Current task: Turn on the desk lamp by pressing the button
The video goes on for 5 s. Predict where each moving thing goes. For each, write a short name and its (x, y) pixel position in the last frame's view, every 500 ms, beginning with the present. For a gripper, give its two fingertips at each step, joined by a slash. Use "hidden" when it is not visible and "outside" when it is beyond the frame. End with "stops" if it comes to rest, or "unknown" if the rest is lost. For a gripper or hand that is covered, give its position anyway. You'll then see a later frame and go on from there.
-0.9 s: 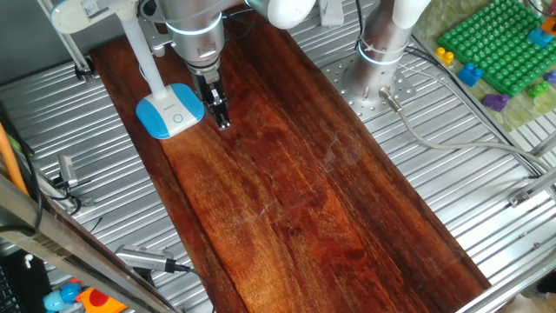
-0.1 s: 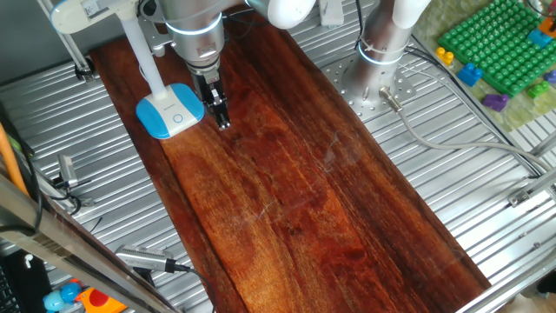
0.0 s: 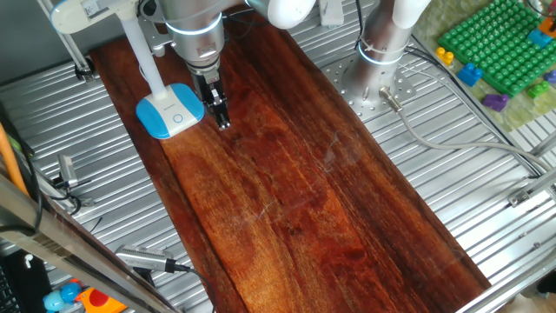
gripper: (222, 127)/(207, 98) (222, 127)/(207, 98) (222, 127)/(207, 98) (223, 127)/(206, 99) (220, 121)/(210, 109) (217, 118)/(212, 113) (219, 119)/(210, 111) (220, 121)/(205, 107) (213, 122)/(194, 106) (203, 121)/(181, 106) (195, 123)/(173, 109)

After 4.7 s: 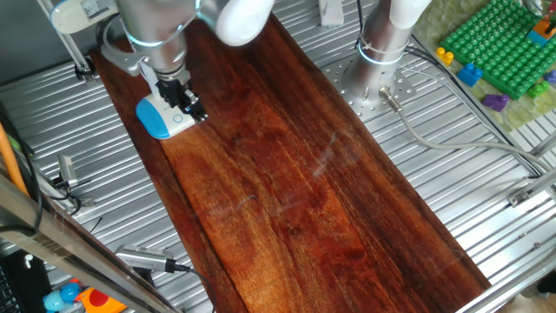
gripper: (197, 122)/(175, 107) (193, 124)/(170, 110) (193, 127)/(170, 114) (198, 130)/(176, 117) (198, 131)/(175, 118) (199, 131)/(177, 118) (202, 131)/(179, 118) (201, 133)/(178, 119) (201, 133)/(179, 119) (201, 133)/(179, 119) (203, 128)/(181, 113)

